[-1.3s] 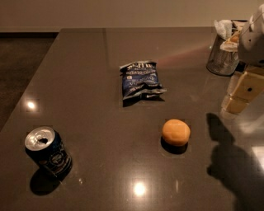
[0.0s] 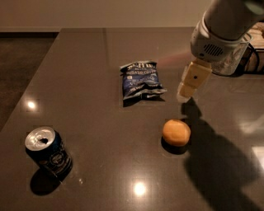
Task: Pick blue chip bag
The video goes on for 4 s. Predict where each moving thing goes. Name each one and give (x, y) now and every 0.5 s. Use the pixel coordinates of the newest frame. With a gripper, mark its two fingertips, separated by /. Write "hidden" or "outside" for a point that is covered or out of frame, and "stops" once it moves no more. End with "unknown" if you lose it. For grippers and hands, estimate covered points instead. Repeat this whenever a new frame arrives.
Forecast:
blue chip bag: (141, 81) (141, 81) (141, 81) (141, 81) (141, 81) (137, 80) (133, 74) (128, 66) (124, 50)
robot gripper: (181, 101)/(184, 80) (168, 101)/(172, 77) (154, 100)/(160, 75) (147, 102)/(153, 75) (139, 103)/(146, 75) (141, 95)/(145, 81) (138, 84)/(141, 77) (133, 73)/(136, 66) (130, 56)/(133, 50)

